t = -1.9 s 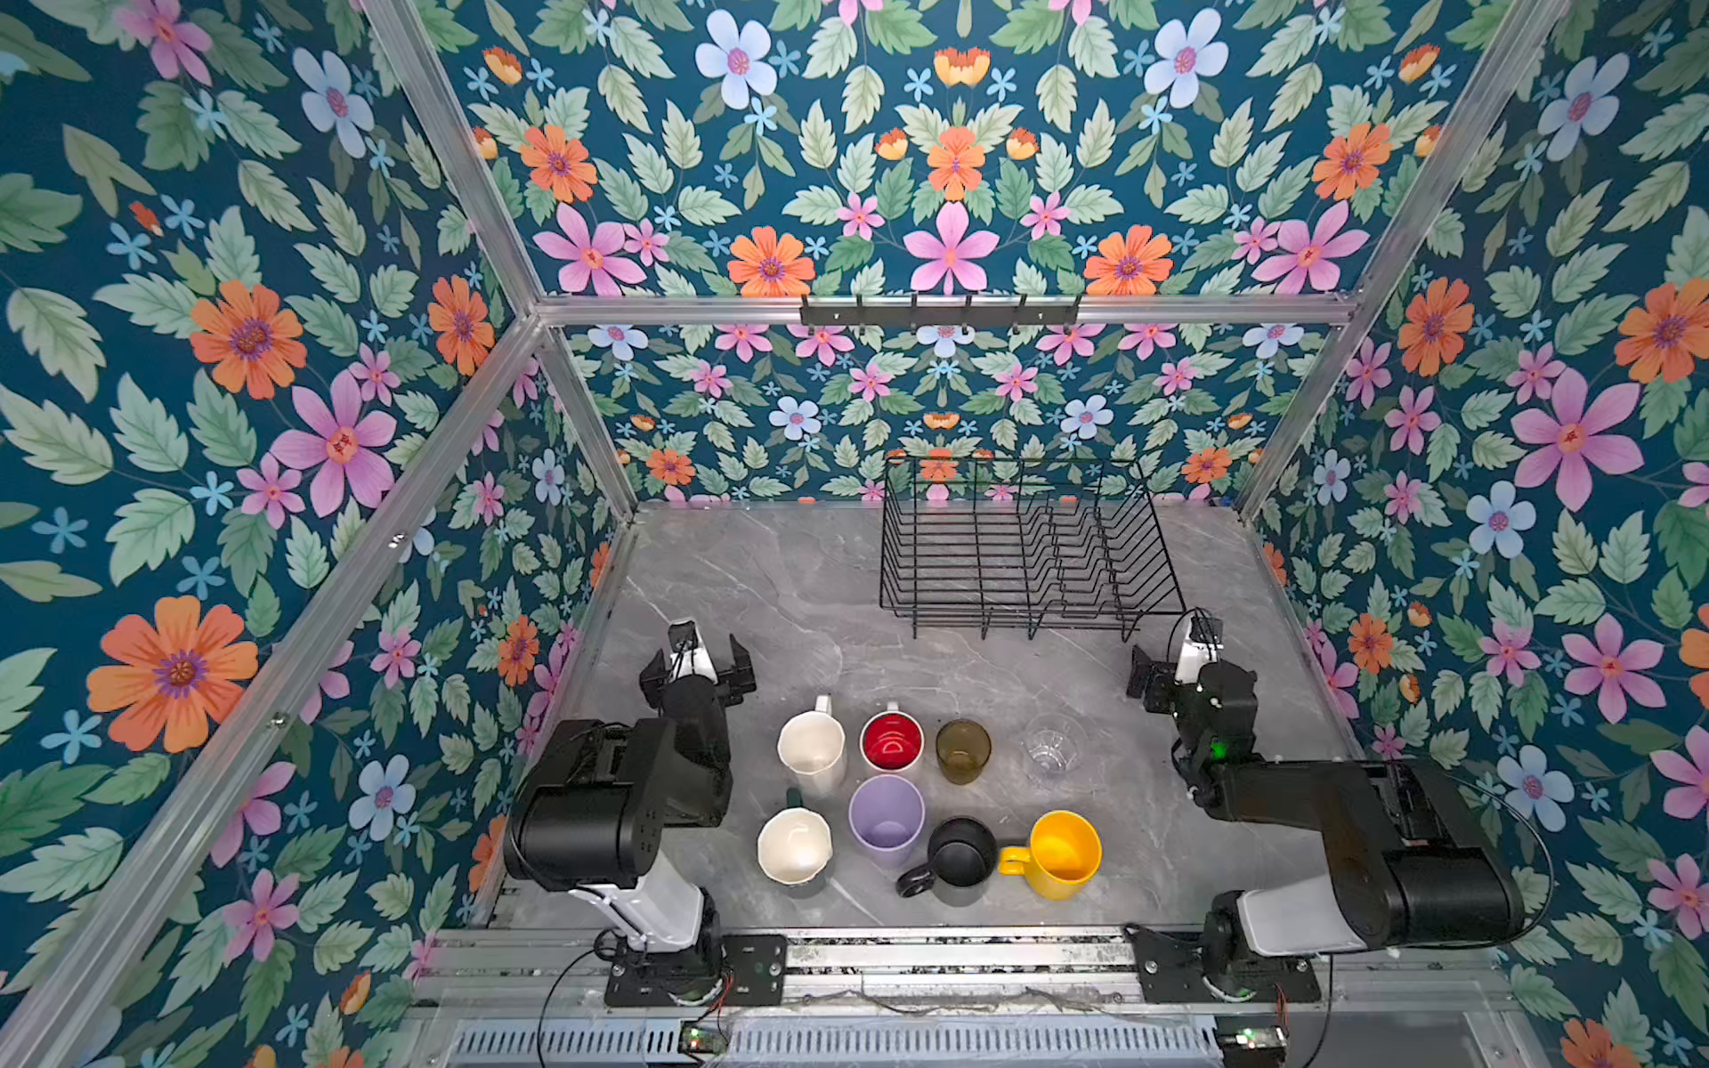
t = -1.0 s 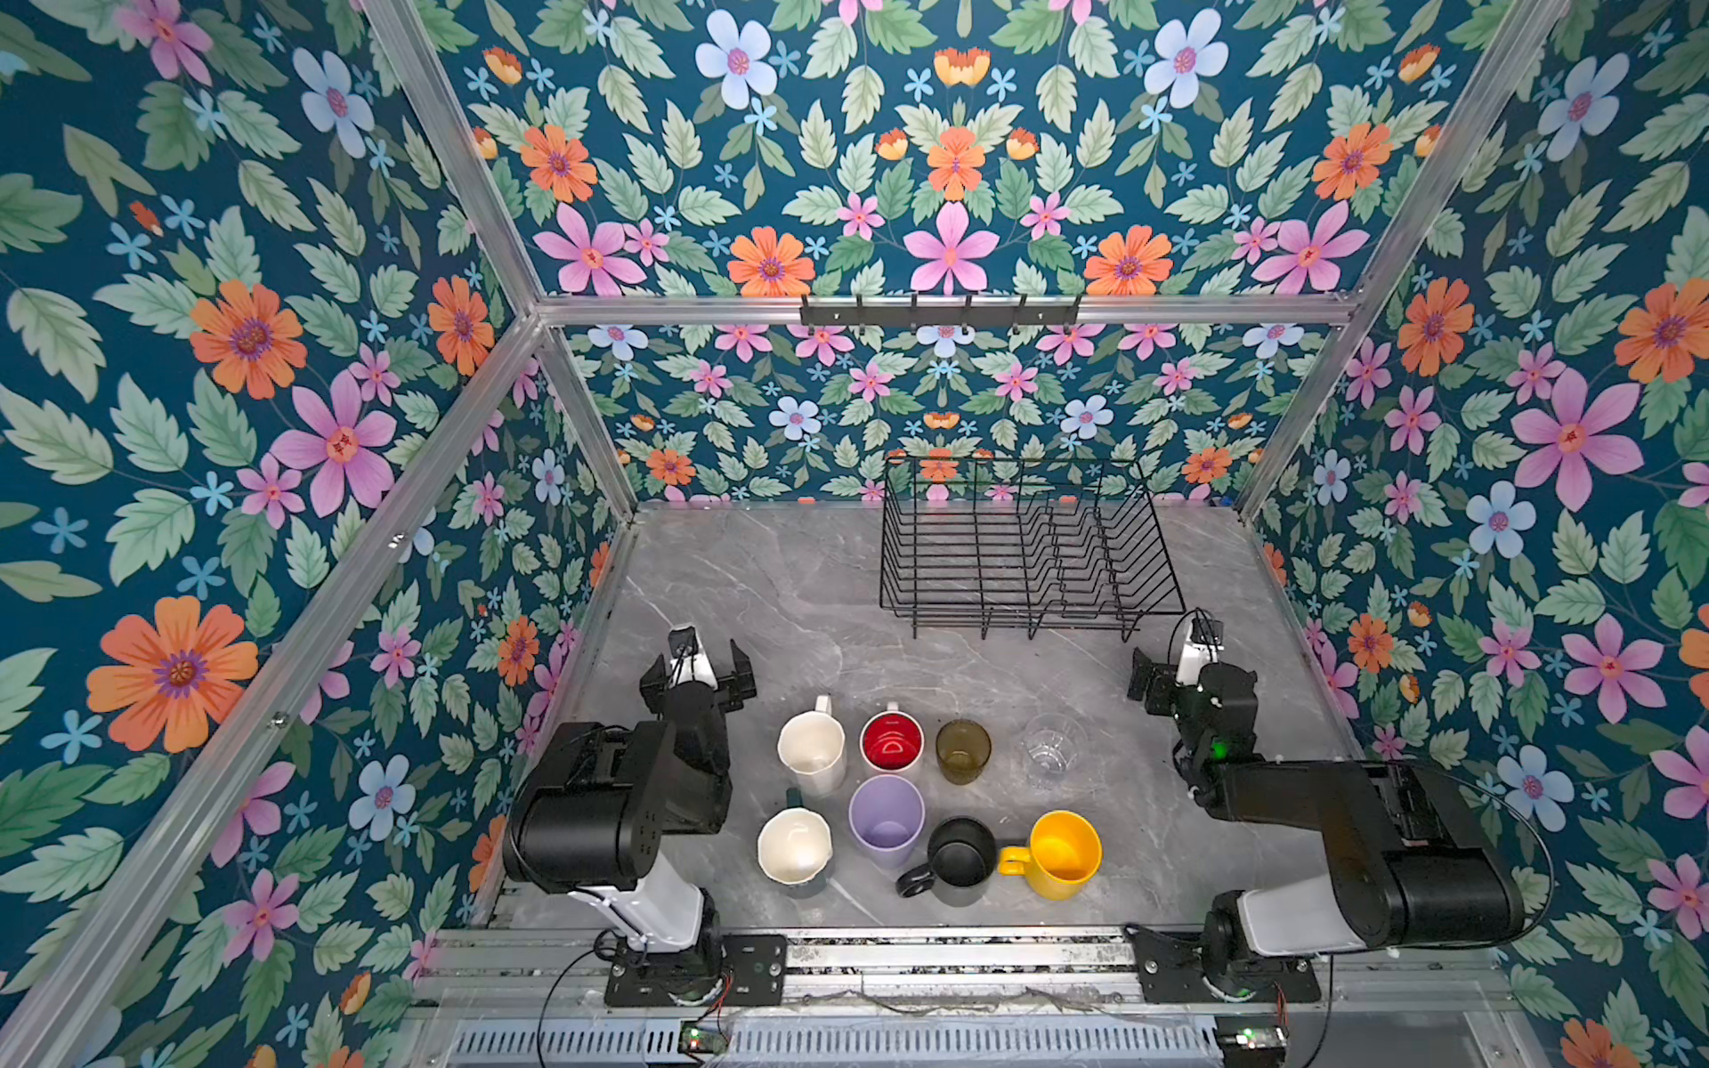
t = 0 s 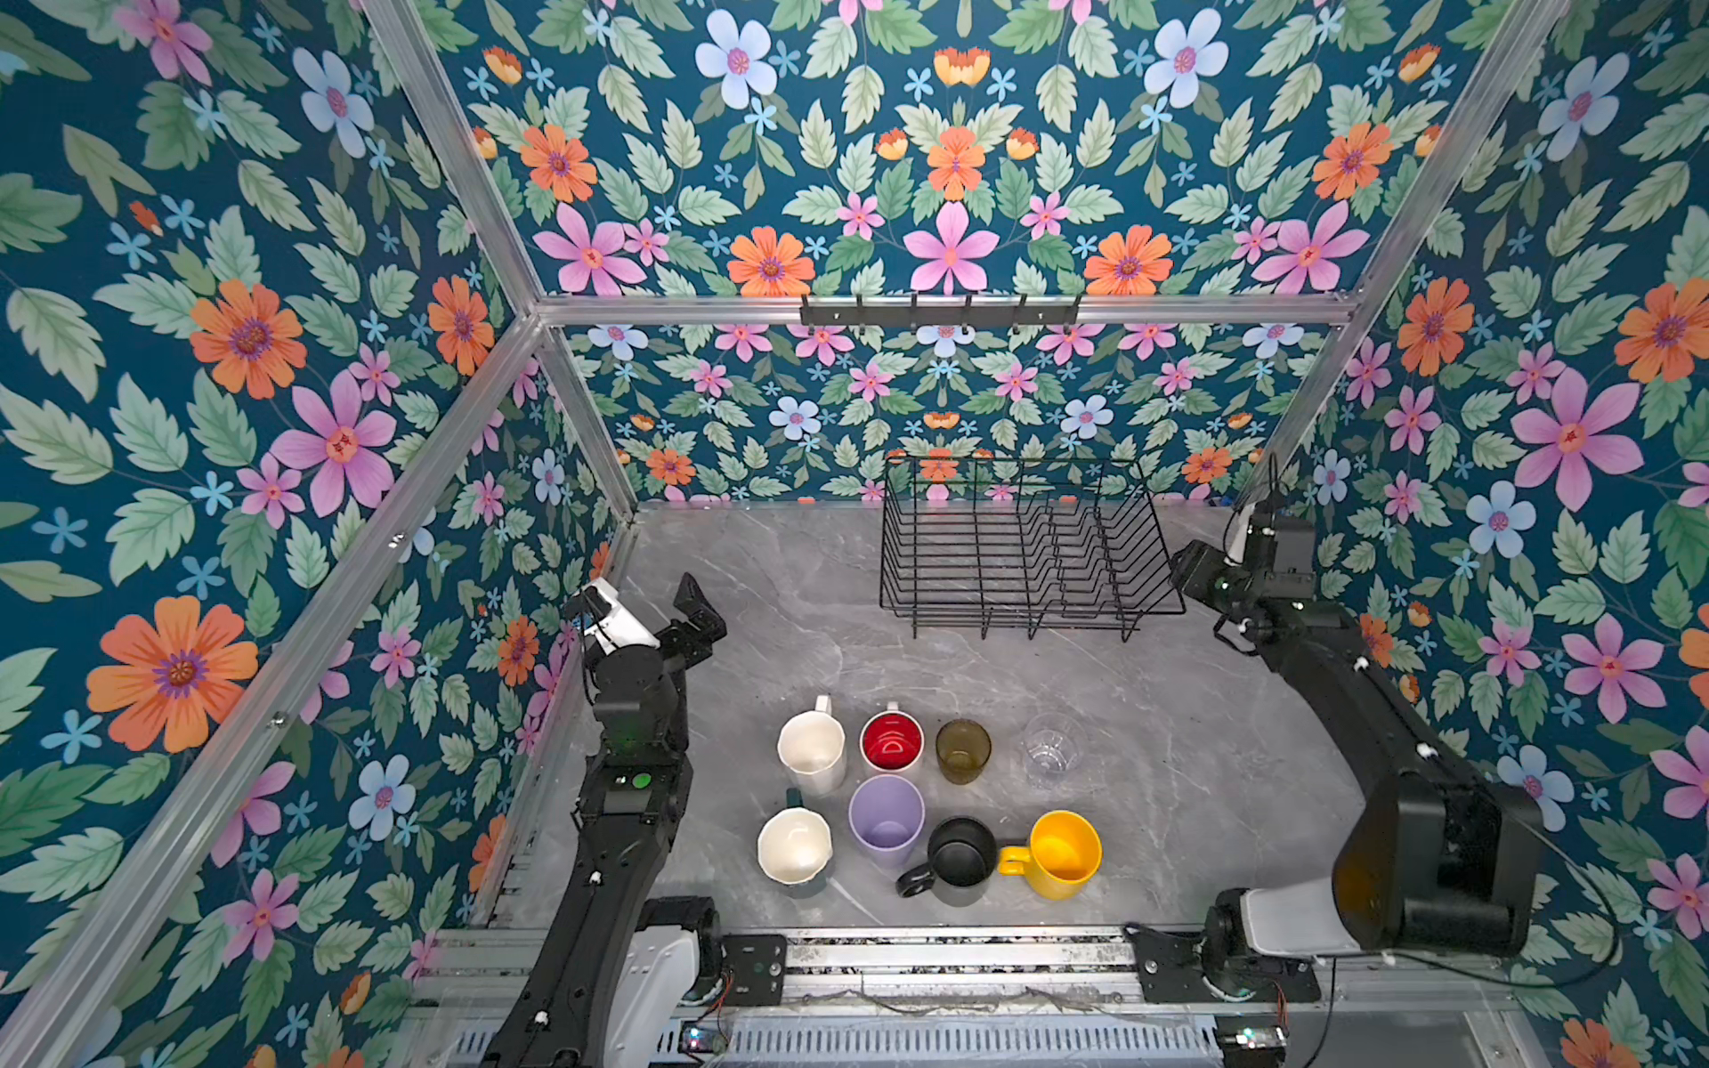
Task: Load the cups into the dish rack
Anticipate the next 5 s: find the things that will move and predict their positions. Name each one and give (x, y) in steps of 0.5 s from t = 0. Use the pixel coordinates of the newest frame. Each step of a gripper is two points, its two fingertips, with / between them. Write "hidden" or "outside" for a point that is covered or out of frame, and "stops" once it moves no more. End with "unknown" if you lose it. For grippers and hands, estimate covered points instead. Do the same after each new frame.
black wire dish rack: (1025, 545) (1025, 545) (1018, 545) (995, 547) (974, 561) (953, 574) stops
robot's left gripper: (623, 615)/(687, 578) (628, 617)/(693, 583) (634, 617)/(698, 584) (640, 616)/(702, 582) (641, 613)/(703, 579) (643, 616)/(705, 581) (652, 620)/(712, 585) (655, 626)/(716, 591) (691, 671)/(745, 646) (741, 747)/(788, 729) (767, 770)/(809, 759)
robot's right gripper: (1175, 558)/(1218, 580) (1168, 579)/(1195, 591) (1164, 593)/(1172, 596) (1127, 604)/(1131, 605) (1100, 615)/(1104, 616) (1087, 616)/(1091, 617) (1089, 624)/(1093, 625) (1081, 614)/(1111, 627) (1106, 590)/(1155, 606) stops

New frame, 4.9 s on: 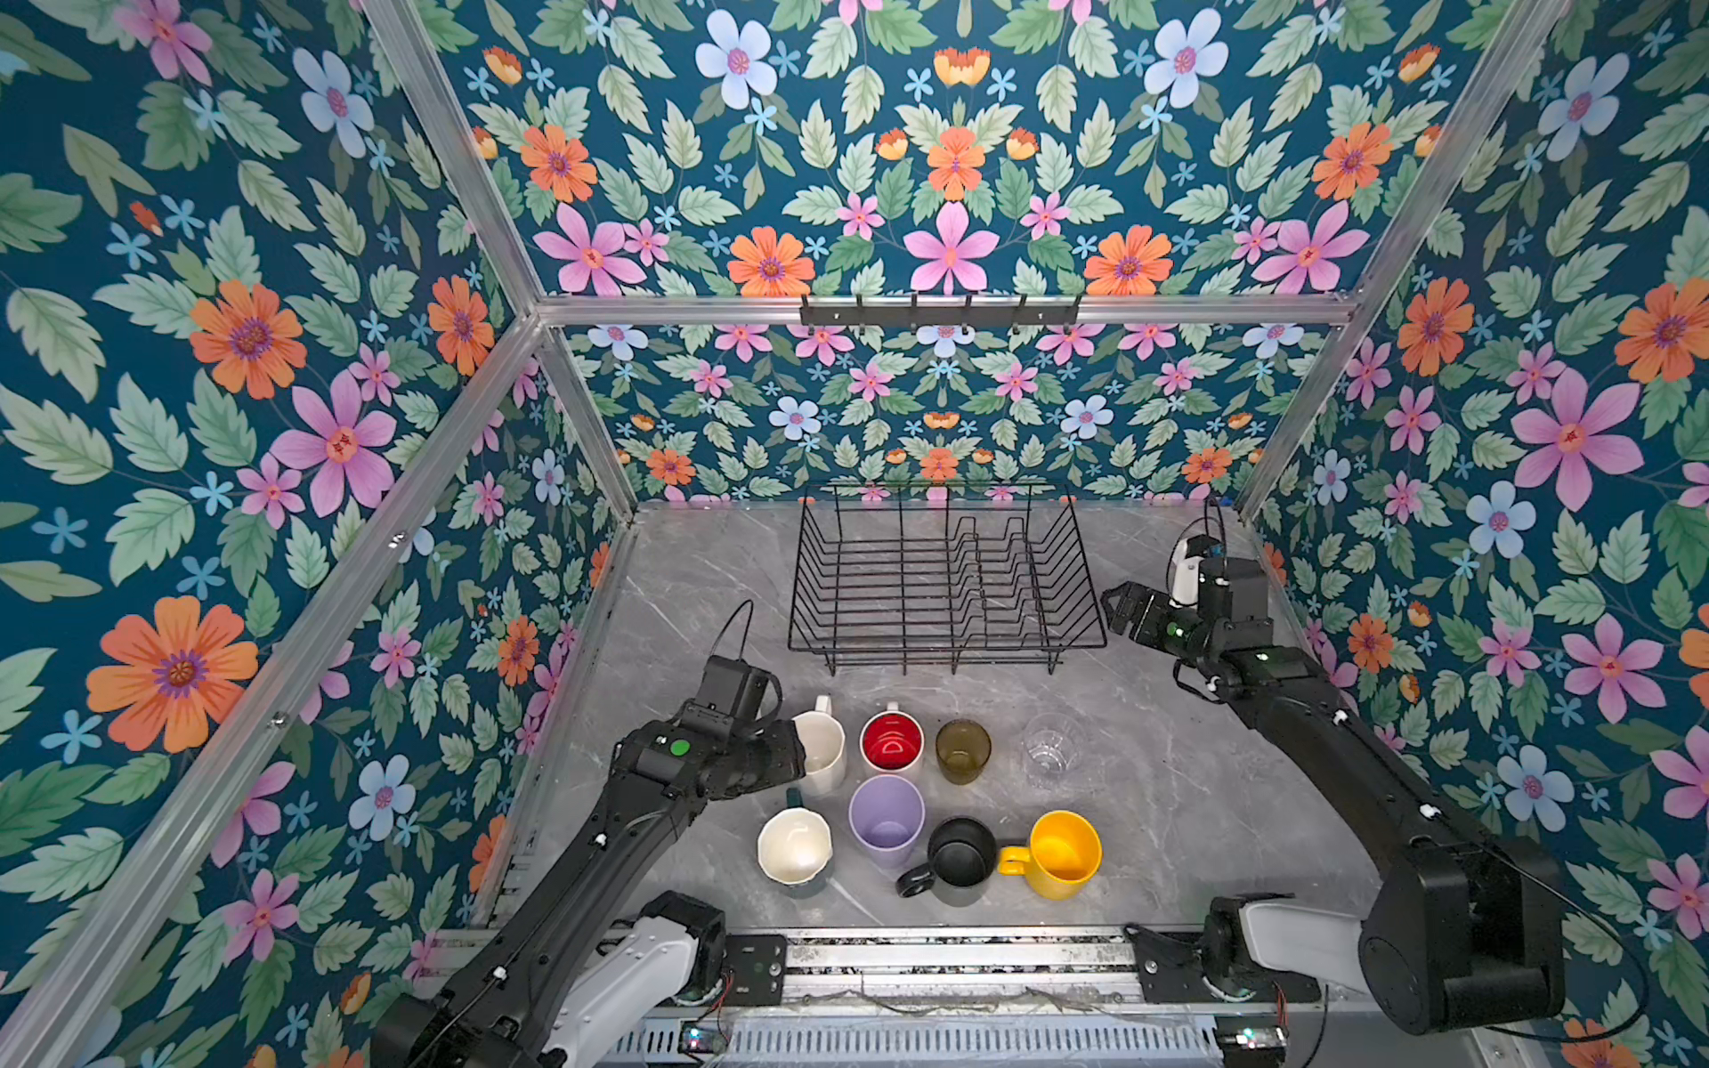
white mug: (812, 745) (812, 745) (816, 745) (811, 743) (801, 695) (837, 645) (871, 605) (902, 598) (920, 607) (932, 614) (940, 618)
robot's left gripper: (763, 768)/(806, 756) (778, 768)/(808, 759) (786, 762)/(803, 756) (789, 765)/(793, 763) (778, 709)/(782, 708) (796, 655)/(800, 655) (838, 596)/(840, 596) (873, 607)/(874, 606) (897, 618)/(898, 617) (910, 624)/(911, 623) (913, 621)/(914, 621)
robot's right gripper: (1104, 597)/(1157, 616) (1104, 601)/(1157, 621) (1102, 604)/(1154, 624) (1101, 605)/(1152, 625) (1103, 593)/(1154, 612) (1077, 585)/(1120, 595) (1062, 590)/(1089, 591) (1016, 619)/(1024, 588) (984, 627)/(986, 587) (954, 637)/(954, 597) (951, 636)/(950, 597)

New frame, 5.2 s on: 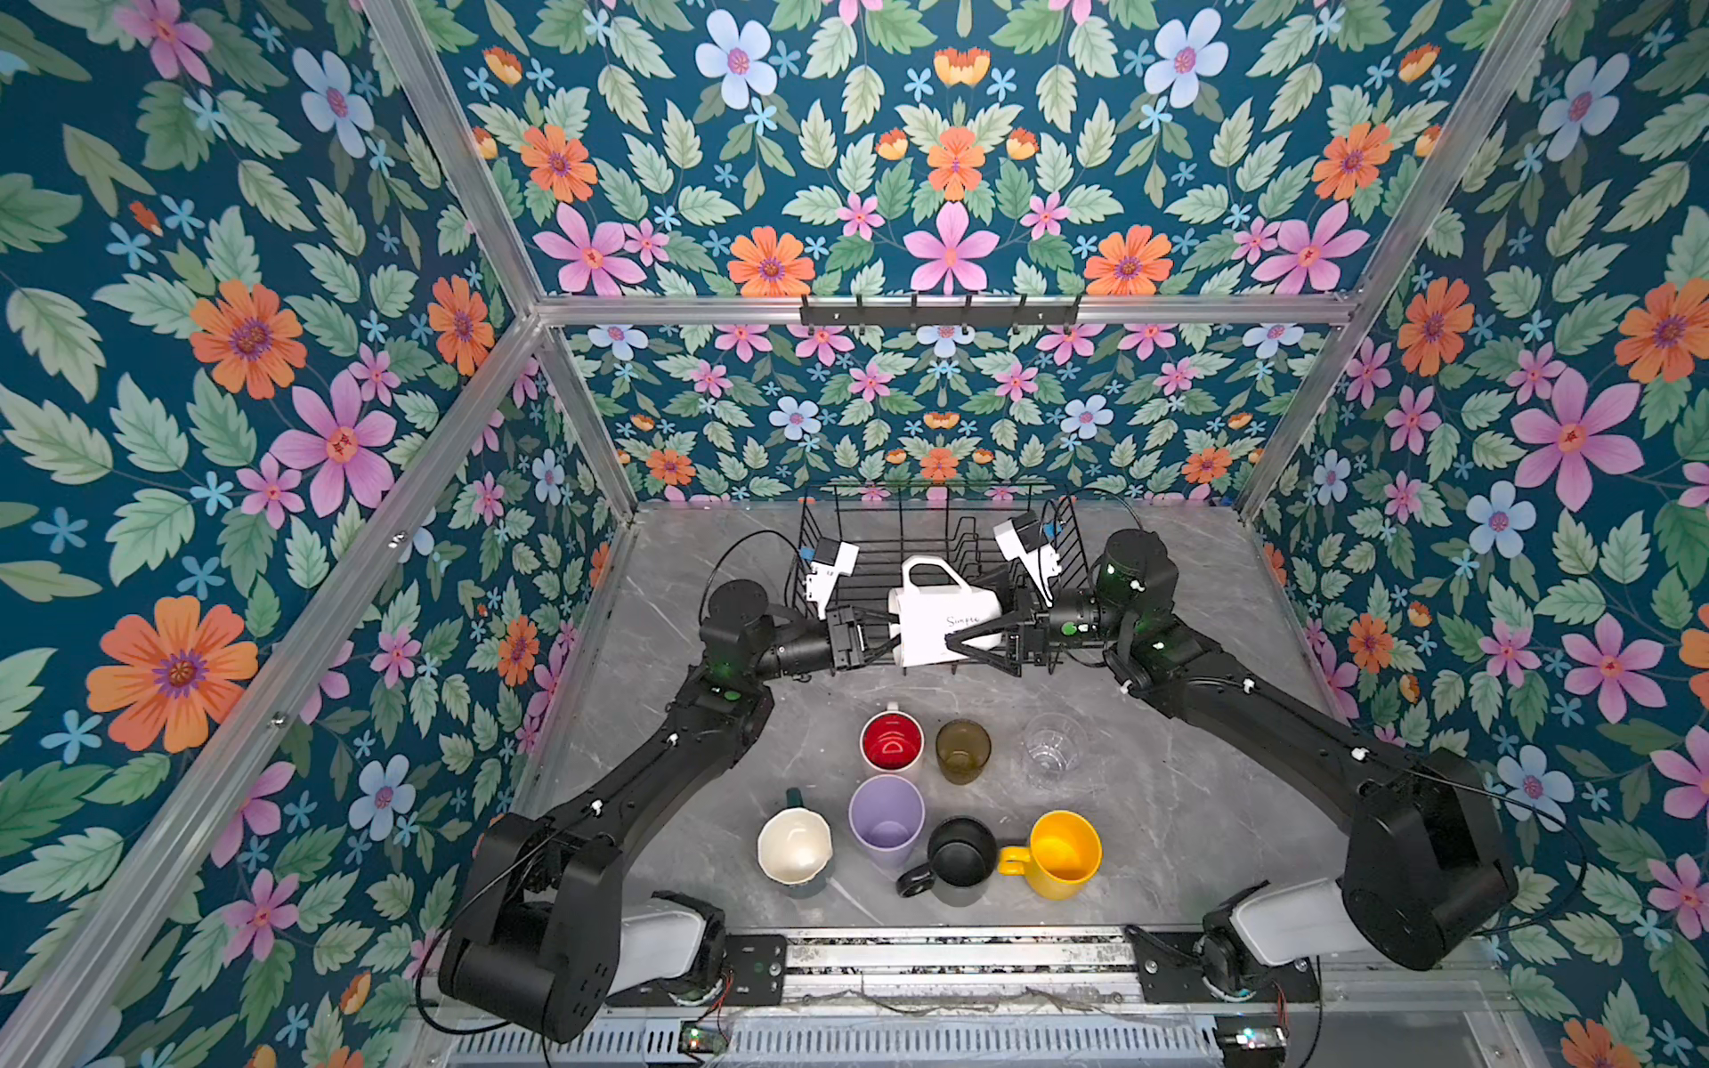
white mug: (943, 619) (948, 622) (948, 622) (955, 614) (971, 593) (1009, 553) (1037, 534) (1040, 525) (1036, 528) (1032, 538) (1030, 546)
robot's left gripper: (917, 623)/(917, 623) (922, 626)/(922, 626) (923, 628)/(923, 627) (922, 622)/(924, 621) (918, 620)/(926, 618) (860, 605)/(886, 596) (765, 595)/(819, 583) (726, 594)/(793, 580) (711, 596)/(780, 580) (705, 605)/(775, 589) (705, 609)/(775, 592)
robot's right gripper: (949, 639)/(946, 599) (941, 645)/(934, 606) (942, 646)/(934, 612) (939, 636)/(931, 605) (948, 616)/(947, 591) (1003, 564)/(1023, 553) (1026, 532)/(1070, 528) (1029, 528)/(1073, 511) (1026, 531)/(1063, 503) (1026, 548)/(1059, 517) (1021, 556)/(1053, 526)

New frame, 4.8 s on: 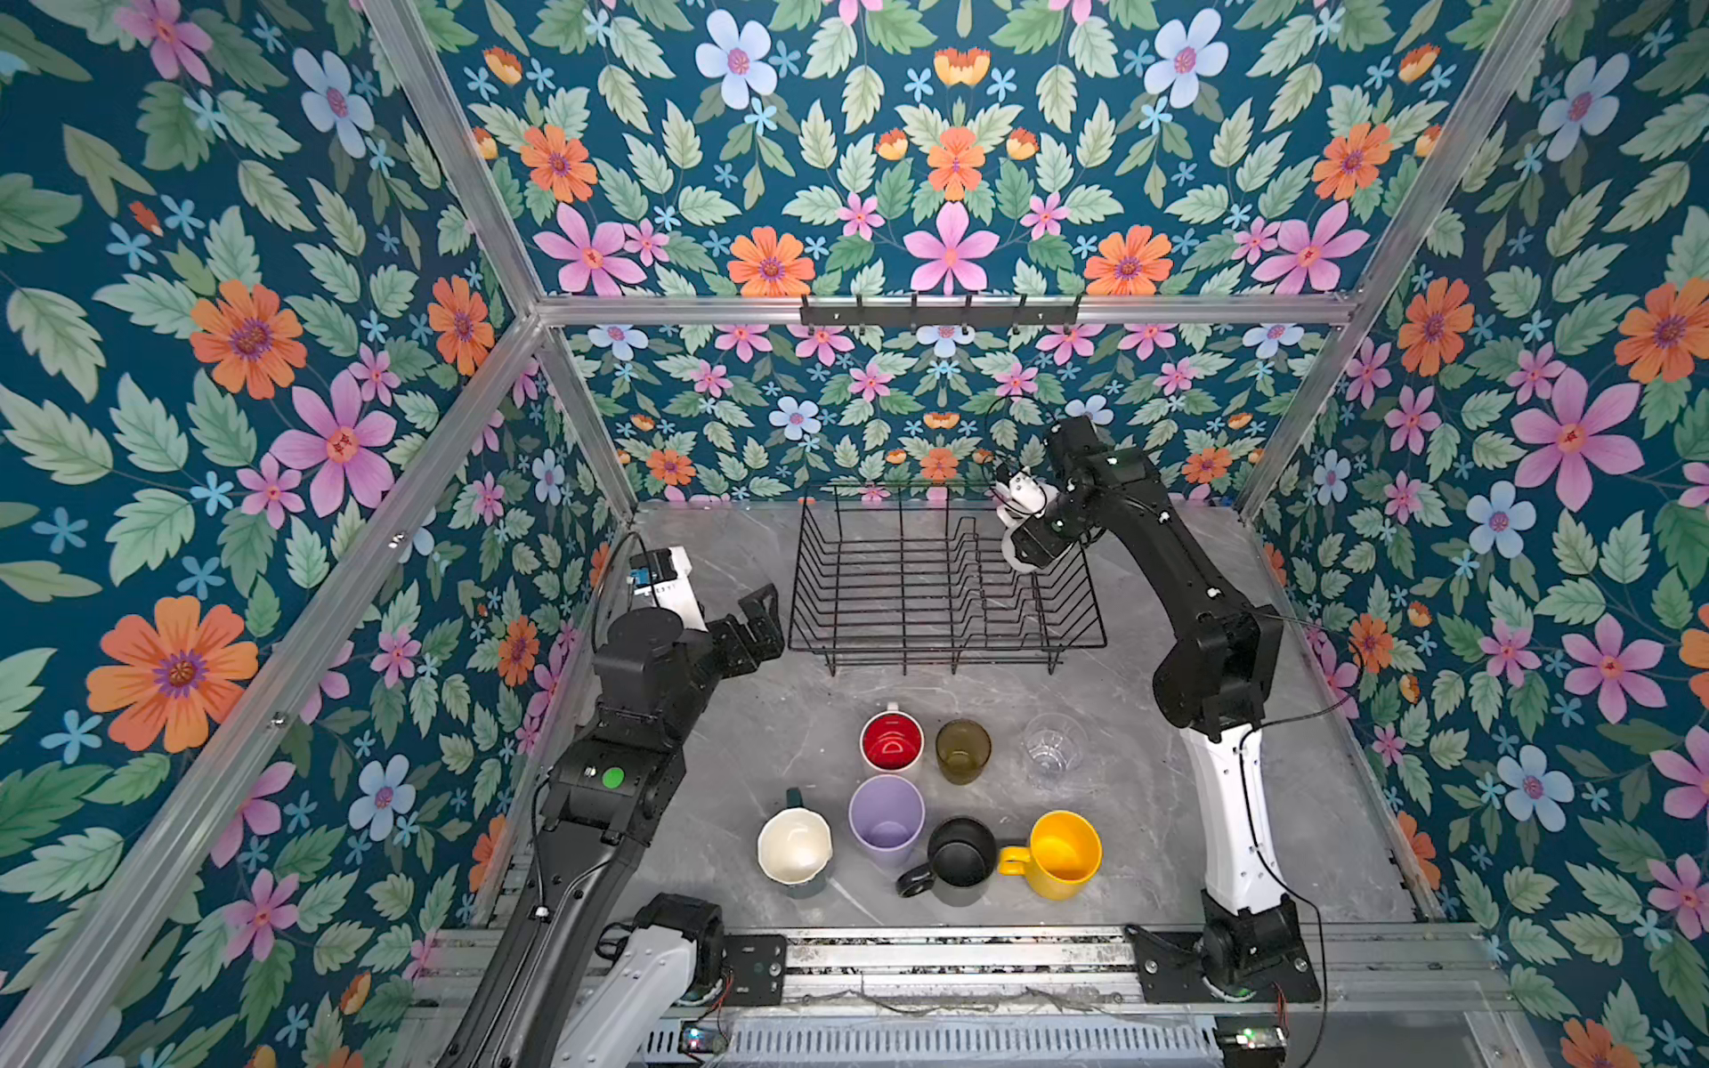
white mug: (1031, 545) (1029, 548) (1028, 550) (1027, 551) (1026, 552) (1027, 550) (1026, 554) (1022, 565) stops
robot's right gripper: (1023, 555)/(1055, 524) (1019, 561)/(1050, 532) (1017, 563)/(1048, 533) (1010, 562)/(1041, 531) (1012, 564)/(1041, 531) (1018, 561)/(1047, 525) (1020, 564)/(1048, 528) (1010, 582)/(1036, 546) (1006, 591)/(1032, 556) (1001, 592)/(1031, 554) (996, 571)/(1033, 534)

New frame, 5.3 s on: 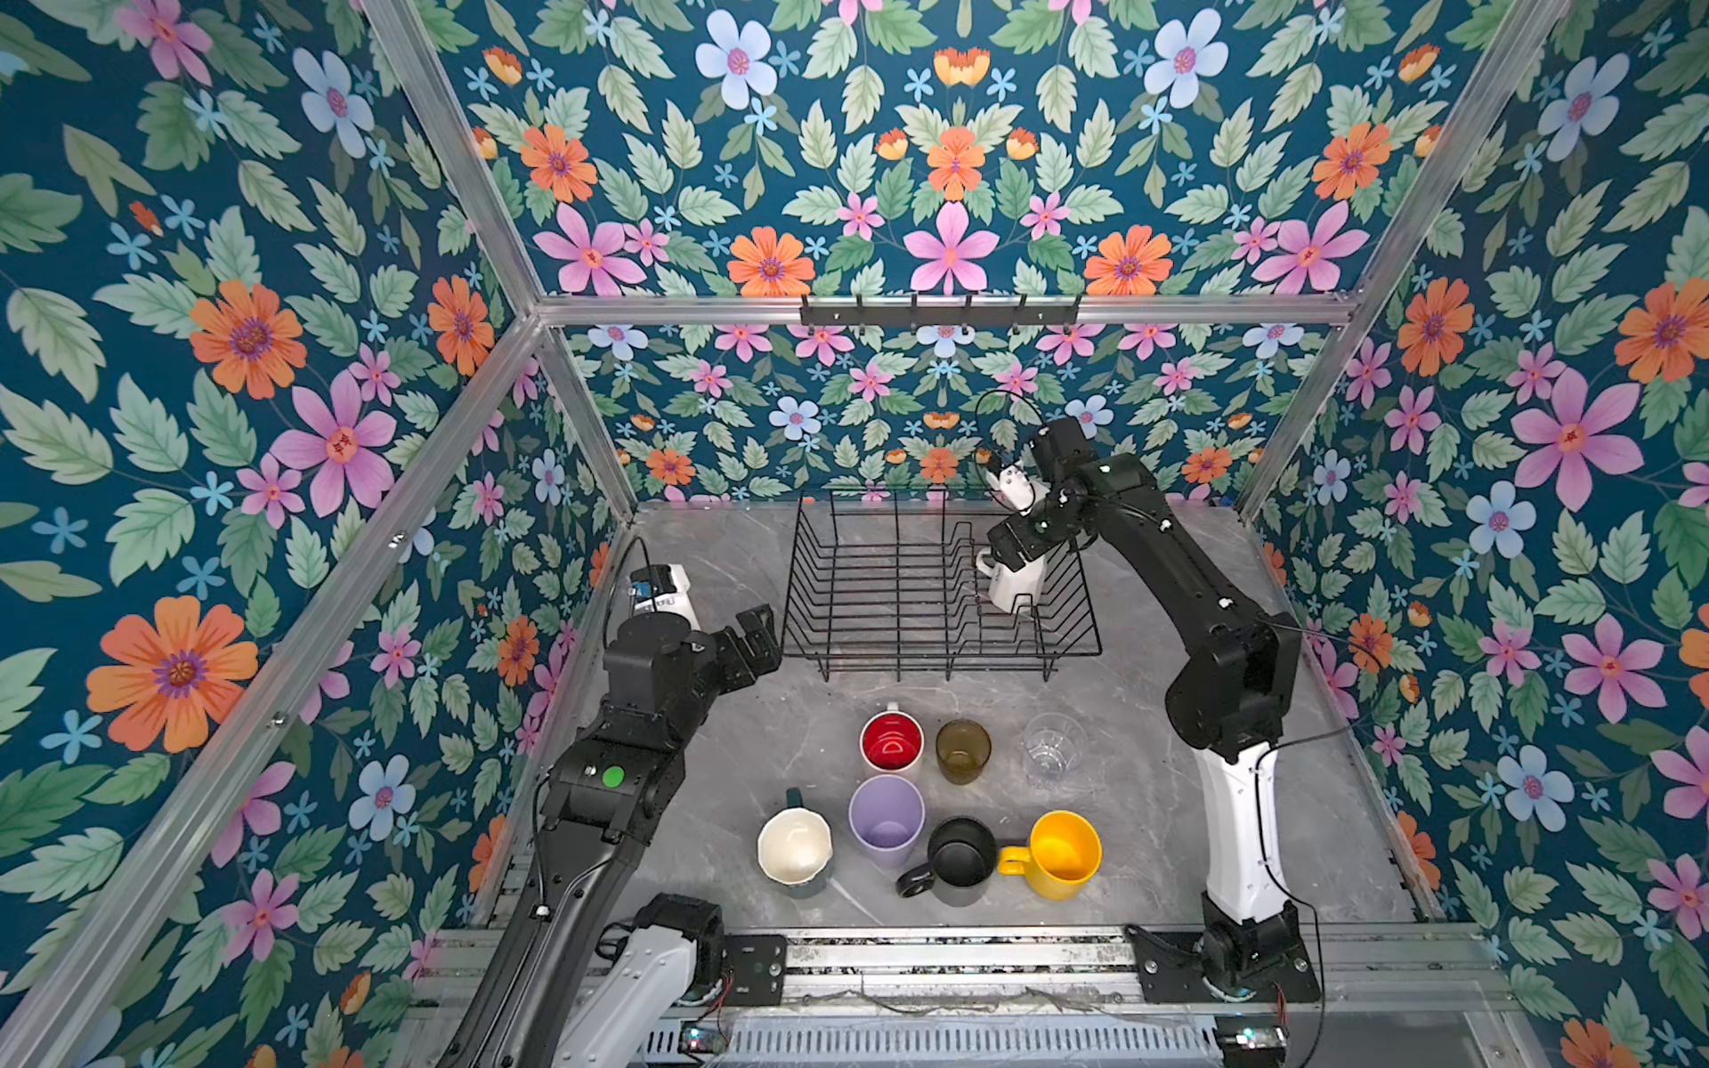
dark green mug with cream interior: (796, 846) (796, 846) (796, 846) (796, 846) (796, 846) (796, 842) (800, 819) (790, 746) (844, 682) (899, 662) (945, 662)
robot's left gripper: (702, 633)/(771, 611) (700, 687)/(768, 662) (726, 775)/(781, 753) (747, 831)/(791, 815) (754, 848)/(784, 838) (771, 847)/(786, 843) (775, 834)/(778, 834) (756, 761)/(761, 760) (807, 679)/(811, 679) (887, 647)/(889, 650) (910, 644)/(912, 647)
robot's right gripper: (997, 555)/(1042, 525) (1001, 549)/(1055, 536) (1008, 565)/(1063, 554) (1007, 569)/(1062, 559) (1006, 571)/(1061, 560) (1006, 576)/(1062, 565) (1007, 579)/(1063, 569) (1001, 577)/(1054, 566) (989, 593)/(1027, 579) (985, 630)/(1000, 611) (990, 646)/(989, 623)

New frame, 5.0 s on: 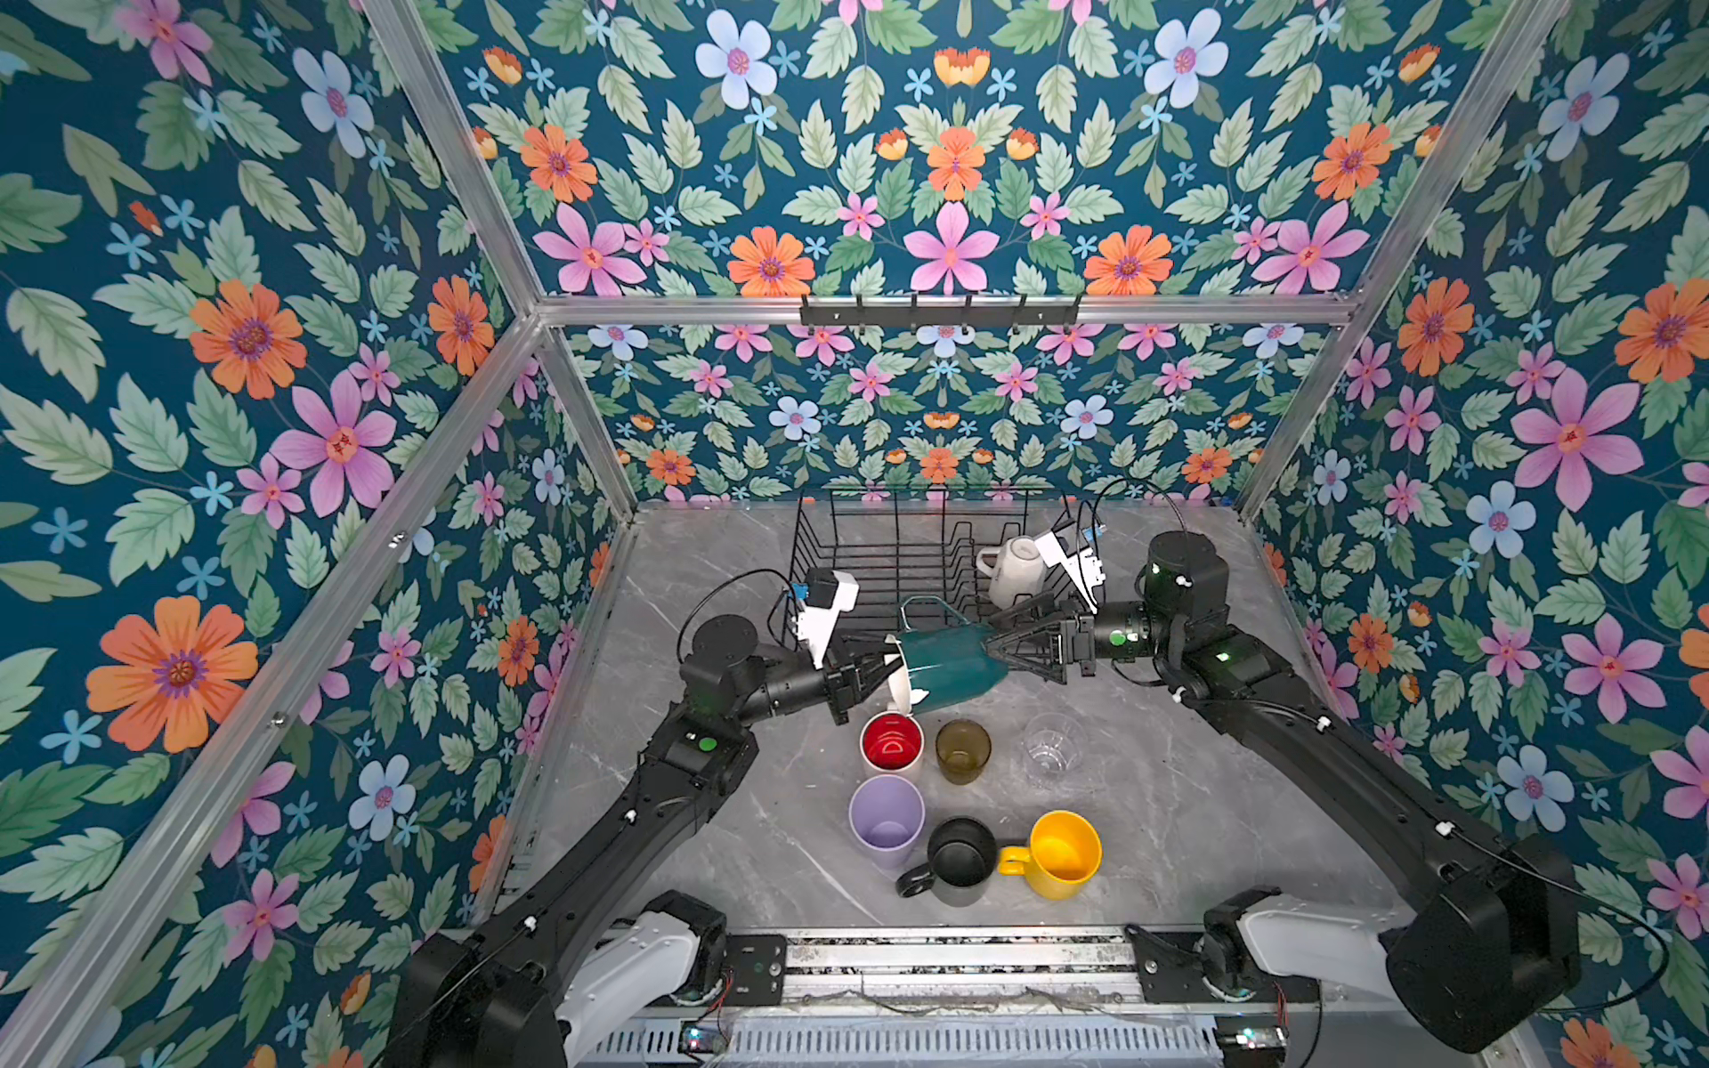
dark green mug with cream interior: (945, 662) (947, 661) (949, 657) (951, 654) (951, 654) (952, 650) (975, 625) (1009, 595) (1000, 582) (992, 570) (985, 561)
robot's left gripper: (910, 644)/(912, 647) (914, 639)/(916, 642) (916, 638)/(918, 641) (918, 637)/(919, 639) (922, 640)/(922, 642) (919, 631)/(922, 636) (899, 611)/(925, 647) (794, 596)/(856, 602) (730, 616)/(798, 600) (719, 621)/(787, 604) (714, 627)/(783, 610)
robot's right gripper: (990, 646)/(989, 623) (977, 656)/(972, 633) (960, 661)/(953, 639) (943, 665)/(936, 645) (945, 668)/(935, 650) (944, 662)/(937, 644) (965, 637)/(966, 620) (998, 606)/(1023, 590) (995, 578)/(1041, 563) (972, 574)/(1016, 553) (964, 577)/(1006, 554)

